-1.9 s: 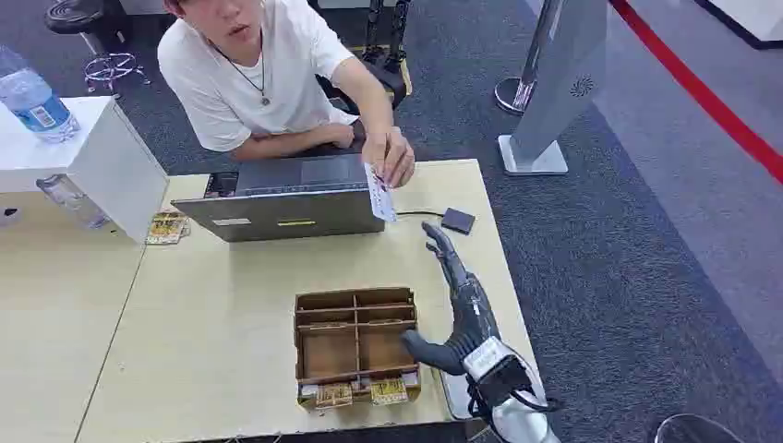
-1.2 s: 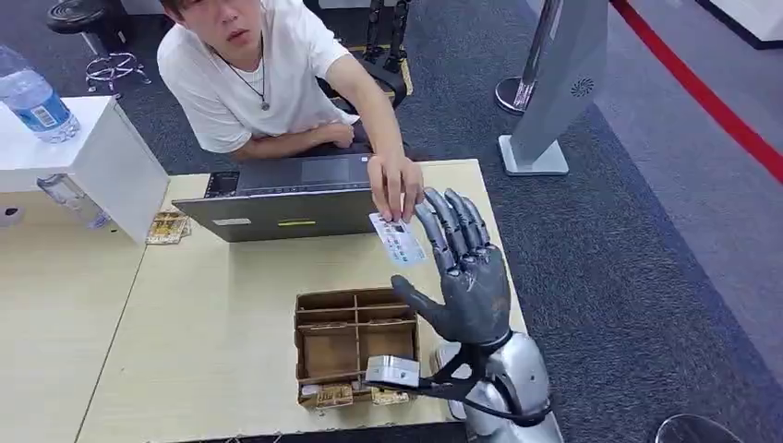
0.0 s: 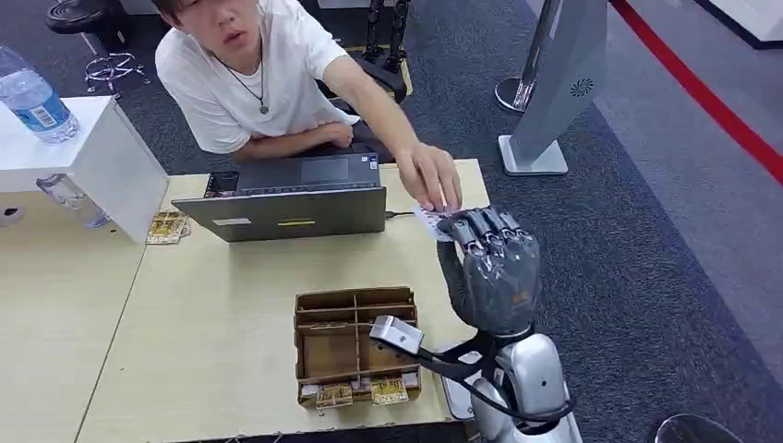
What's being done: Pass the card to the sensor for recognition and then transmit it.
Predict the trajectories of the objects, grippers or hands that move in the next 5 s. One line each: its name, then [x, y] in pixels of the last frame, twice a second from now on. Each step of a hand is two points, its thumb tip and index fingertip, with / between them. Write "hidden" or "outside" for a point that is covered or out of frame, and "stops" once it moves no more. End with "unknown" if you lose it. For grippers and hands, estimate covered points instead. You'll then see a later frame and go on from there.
white ID card: [443, 223] [423, 242] [437, 276] [452, 310] [462, 337] [467, 353] [471, 366] [475, 371] [476, 370] [481, 352] [485, 319]
robot hand: [443, 237]/[442, 224] [431, 250]/[431, 239] [448, 278]/[449, 268] [465, 307]/[467, 297] [478, 330]/[481, 320] [484, 344]/[486, 335] [486, 355]/[486, 346] [492, 358]/[492, 350] [494, 358]/[493, 349] [495, 346]/[490, 334] [491, 317]/[491, 307]
human hand, right in image: [423, 202]/[429, 209] [361, 132]/[363, 146] [330, 138]/[333, 149] [299, 143]/[303, 153] [271, 147]/[275, 157] [247, 147]/[249, 162] [245, 143]/[248, 157] [254, 141]/[259, 158] [255, 138]/[260, 155] [256, 129]/[262, 150] [298, 131]/[305, 150]

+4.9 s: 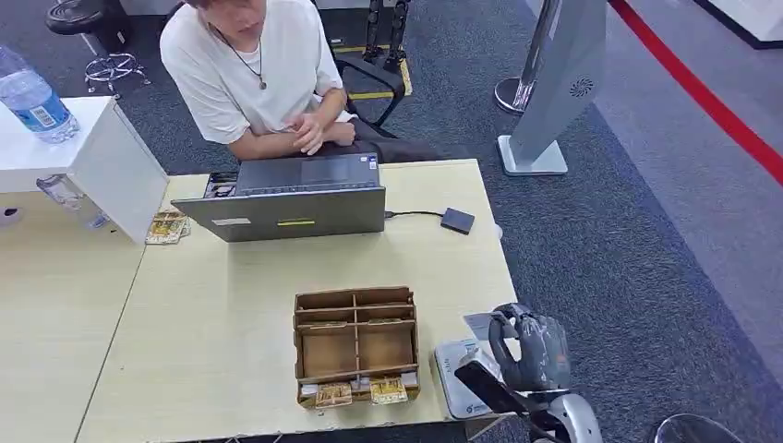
white ID card: [489, 326] [467, 292] [445, 259] [423, 225] [364, 193] [304, 161] [259, 145] [236, 151] [213, 158] [256, 138] [266, 167]
robot hand: [495, 323]/[495, 313] [471, 293]/[472, 281] [447, 263]/[448, 249] [423, 233]/[425, 217] [411, 256]/[424, 215] [399, 280]/[424, 214] [389, 306]/[416, 225] [383, 337]/[397, 256] [377, 367]/[378, 288] [383, 354]/[379, 285] [388, 339]/[383, 298]
human hand, right in image: [291, 124]/[296, 146] [327, 159]/[340, 169] [363, 194]/[384, 193] [399, 229]/[428, 217] [348, 191]/[368, 188] [297, 154]/[307, 159] [258, 135]/[263, 149] [237, 147]/[245, 167] [215, 158]/[226, 185] [248, 136]/[256, 157] [257, 158]/[269, 168]

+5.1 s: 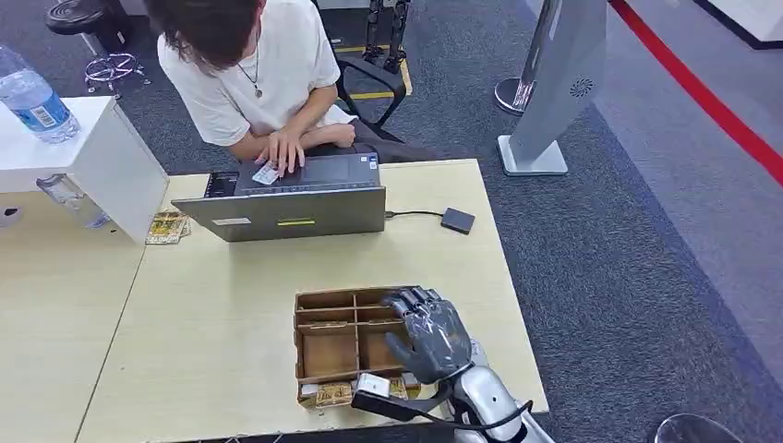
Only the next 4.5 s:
yellow printed card: [384, 323] [384, 323] [385, 322] [380, 304] [374, 286] [360, 253] [332, 197] [280, 155] [258, 168] [257, 171]
robot hand: [389, 337]/[384, 301] [394, 333]/[393, 297] [396, 326]/[396, 310] [394, 313]/[393, 298] [392, 301]/[389, 286] [387, 288]/[391, 260] [379, 275]/[401, 214] [369, 276]/[410, 191] [389, 301]/[436, 211] [448, 318]/[488, 235]
human hand, right in image: [258, 163]/[272, 170] [261, 162]/[267, 168] [257, 158]/[262, 168] [281, 171]/[298, 175] [305, 183]/[334, 183] [318, 185]/[352, 182] [315, 169]/[341, 168] [280, 149]/[298, 163] [251, 158]/[262, 165] [254, 158]/[264, 169]

